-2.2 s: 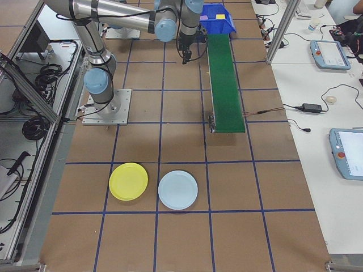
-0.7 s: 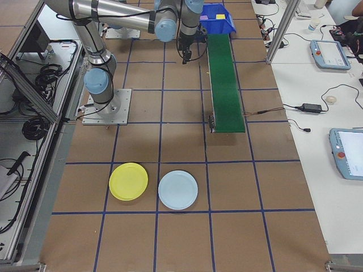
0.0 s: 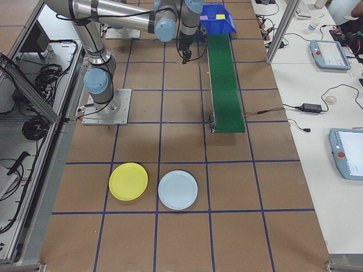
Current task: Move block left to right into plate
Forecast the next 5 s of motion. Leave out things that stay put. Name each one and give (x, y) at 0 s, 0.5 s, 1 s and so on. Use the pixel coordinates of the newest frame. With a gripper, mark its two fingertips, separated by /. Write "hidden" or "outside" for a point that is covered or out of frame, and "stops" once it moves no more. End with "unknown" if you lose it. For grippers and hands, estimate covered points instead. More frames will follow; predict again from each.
purple block: (204, 19) (204, 19) (204, 19) (204, 18) (204, 17) (208, 15) (211, 13) (214, 15) (215, 25) (217, 35) (217, 39)
right gripper: outside outside outside (207, 18)/(207, 15) (206, 18)/(206, 15) (209, 16)/(209, 12) (211, 13)/(211, 10) (214, 15)/(214, 12) (215, 24)/(215, 21) (216, 34)/(216, 30) (219, 24)/(219, 20)

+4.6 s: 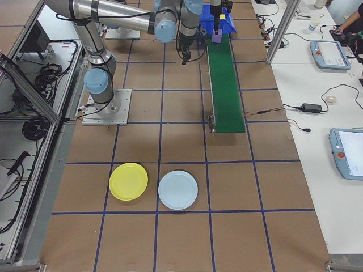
purple block: (217, 36) (217, 39) (218, 42) (218, 45) (219, 49) (219, 52) (219, 56) (220, 60) (220, 64) (221, 67) (222, 70)
left gripper: (184, 64)/(188, 60) (184, 64)/(188, 60) (184, 64)/(188, 60) (187, 65)/(191, 61) (190, 67)/(194, 62) (201, 68)/(204, 63) (217, 69)/(219, 63) (222, 70)/(223, 64) (221, 71)/(223, 65) stops
right gripper: (216, 35)/(216, 31) (219, 23)/(219, 19) (222, 12)/(222, 8) (222, 14)/(222, 11) (221, 17)/(221, 14) (222, 17)/(222, 14) (222, 16)/(222, 13) (220, 13)/(220, 10) (219, 16)/(219, 12) (220, 23)/(220, 20) (220, 30)/(220, 27)

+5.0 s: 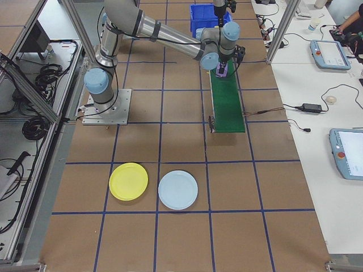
purple block: (222, 70) (225, 72) (221, 92) (213, 123) (199, 153) (183, 184) (178, 191) stops
yellow block: hidden hidden hidden (221, 43) (222, 45) (222, 49) (223, 52) (223, 56) (224, 60) (224, 64) (224, 68)
left gripper: (221, 74)/(223, 67) (223, 77)/(225, 70) (220, 97)/(220, 90) (214, 126)/(211, 120) (201, 158)/(198, 151) (186, 190)/(181, 182) (189, 192)/(184, 183) (202, 168)/(197, 159) (216, 134)/(213, 126) (231, 100)/(229, 93) (231, 90)/(230, 83)

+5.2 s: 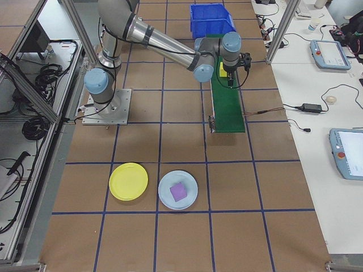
yellow block: (225, 70) (226, 74) (226, 78) (225, 86) (221, 97) (217, 108) (189, 134) (154, 166) (142, 174) (135, 177) (133, 178)
left gripper: (231, 86)/(230, 79) (229, 85)/(229, 78) (227, 85)/(227, 78) (225, 90)/(225, 83) (221, 100)/(220, 94) (218, 111)/(215, 105) (190, 139)/(187, 132) (154, 173)/(152, 165) (145, 181)/(143, 172) (141, 184)/(139, 175) (170, 162)/(169, 153)

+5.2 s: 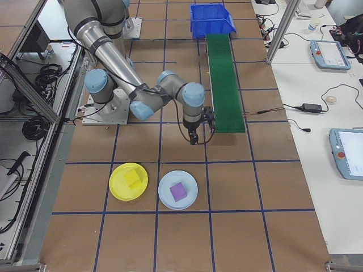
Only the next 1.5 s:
left gripper: (194, 144)/(193, 136) (196, 112)/(196, 105) (198, 81)/(199, 75) (200, 49)/(202, 44)

